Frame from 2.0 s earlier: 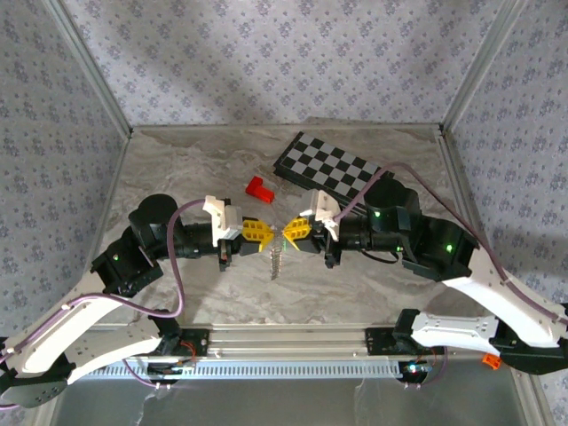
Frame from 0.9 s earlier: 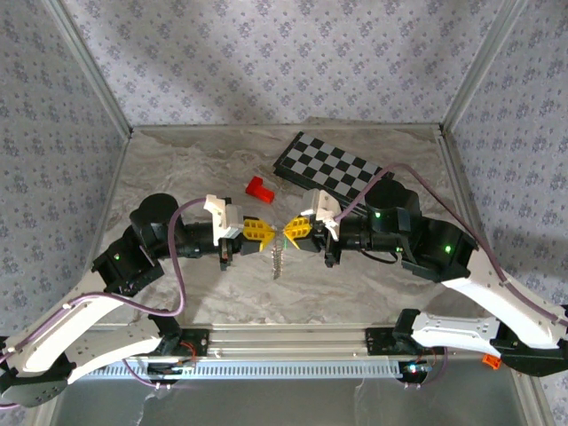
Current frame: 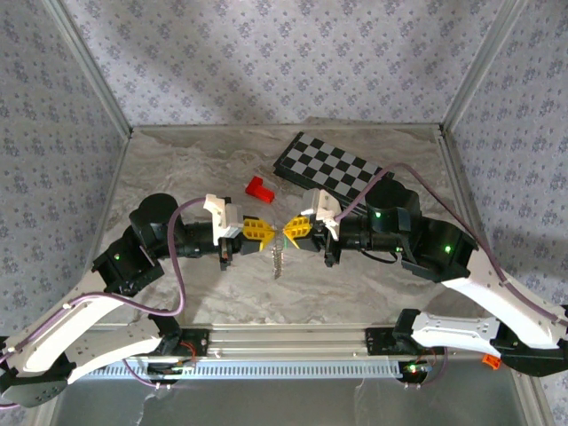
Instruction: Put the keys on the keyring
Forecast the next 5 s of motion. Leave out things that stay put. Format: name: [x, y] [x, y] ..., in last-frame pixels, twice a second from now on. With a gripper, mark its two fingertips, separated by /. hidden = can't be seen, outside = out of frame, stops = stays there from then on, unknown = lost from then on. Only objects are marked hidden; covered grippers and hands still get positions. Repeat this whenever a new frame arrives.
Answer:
robot's left gripper: [273, 232]/[273, 232] [274, 231]/[274, 231] [275, 231]/[275, 231] [279, 233]/[280, 233] [281, 230]/[281, 230] [282, 226]/[282, 226] [280, 224]/[280, 224] [280, 223]/[281, 223] [280, 224]/[280, 224] [278, 225]/[278, 225] [277, 233]/[277, 233]
robot's right gripper: [285, 232]/[285, 231] [284, 231]/[284, 231] [284, 231]/[284, 231] [286, 232]/[286, 231] [288, 231]/[288, 231] [289, 230]/[289, 230] [291, 231]/[292, 227] [290, 231]/[290, 230] [287, 235]/[288, 231] [304, 238]/[308, 227] [290, 238]/[293, 226]

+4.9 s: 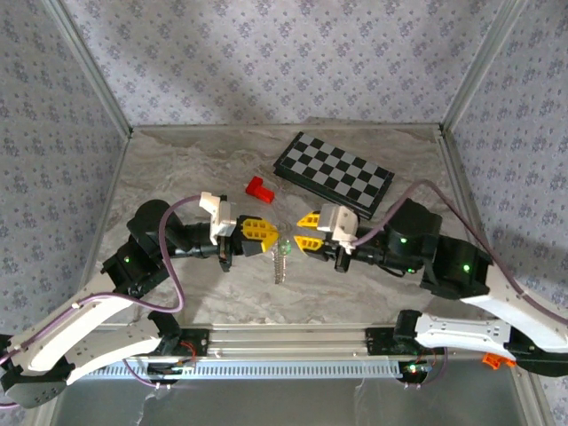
robot's left gripper: [277, 232]/[277, 232] [278, 235]/[278, 235] [278, 235]/[278, 235] [279, 235]/[279, 235] [273, 226]/[274, 235] [277, 228]/[278, 238] [283, 232]/[284, 238] [284, 234]/[284, 234] [287, 224]/[287, 224] stops
robot's right gripper: [295, 237]/[299, 224] [288, 242]/[290, 231] [284, 240]/[286, 232] [284, 236]/[284, 236] [289, 232]/[289, 232] [292, 237]/[292, 236] [290, 239]/[290, 239] [290, 235]/[290, 235] [292, 232]/[295, 223] [292, 231]/[294, 221] [293, 228]/[293, 227]

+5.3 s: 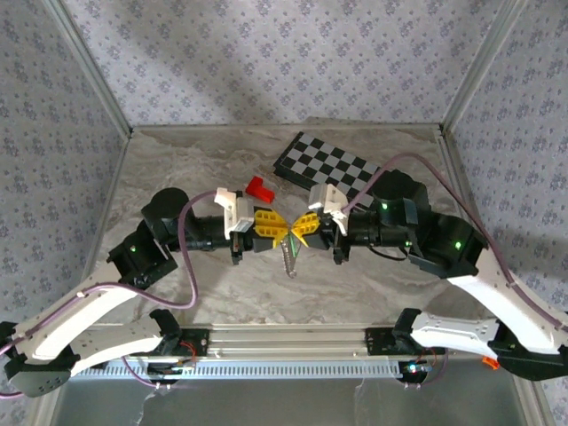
metal keyring with small rings: [289, 251] [291, 248] [289, 249] [287, 251] [293, 254] [299, 244] [296, 245] [292, 247] stops
key with green tag: [293, 245] [298, 244] [296, 245] [294, 246] [298, 244] [299, 235] [298, 235] [297, 235] [298, 239] [299, 242] [300, 244]
robot's right gripper: [294, 229]/[294, 229] [300, 233]/[300, 233] [298, 236]/[299, 236] [298, 237]/[298, 237] [294, 235]/[296, 227] [302, 227]/[305, 218] [302, 227]/[306, 213] [300, 223]/[300, 223] [299, 225]/[300, 225] [296, 232]/[296, 232] [297, 232]/[297, 232]

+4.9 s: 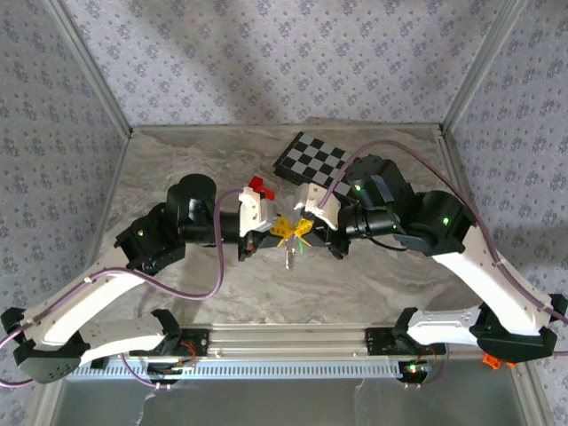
key with green tag: [300, 245] [299, 238] [296, 233] [297, 234] [296, 237] [293, 235] [293, 237] [293, 238] [292, 237] [290, 240] [294, 242]
robot's right gripper: [297, 232]/[297, 232] [298, 231]/[299, 226] [301, 239]/[304, 225] [300, 242]/[303, 222] [304, 245]/[307, 224] [297, 236]/[299, 220] [297, 231]/[298, 227] [297, 232]/[297, 228] [298, 239]/[300, 222] [295, 239]/[297, 220] [293, 237]/[294, 225]

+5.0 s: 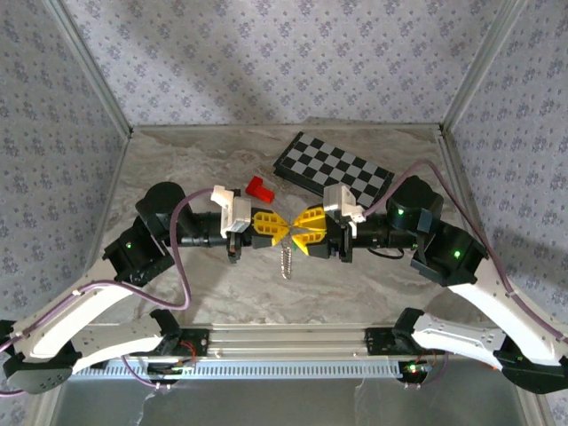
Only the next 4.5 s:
metal keyring with small rings: [287, 251] [288, 250] [292, 250] [290, 254] [293, 252] [294, 256] [293, 254] [292, 250] [293, 261] [289, 254]
key with green tag: [294, 242] [295, 244] [299, 243] [297, 244] [298, 242] [299, 243] [298, 242] [297, 241] [301, 251] [295, 244]
robot's left gripper: [288, 227]/[288, 227] [288, 227]/[288, 227] [293, 231]/[293, 232] [292, 230]/[292, 230] [296, 226]/[296, 226] [296, 229]/[296, 229] [294, 230]/[294, 230] [291, 232]/[291, 232] [294, 239]/[294, 239] [290, 230]/[290, 230]
robot's right gripper: [293, 237]/[294, 225] [292, 230]/[292, 230] [298, 235]/[298, 235] [298, 240]/[299, 232] [299, 235]/[300, 226] [298, 233]/[299, 224] [298, 230]/[298, 230] [296, 233]/[296, 232] [298, 241]/[298, 241] [293, 232]/[294, 232]

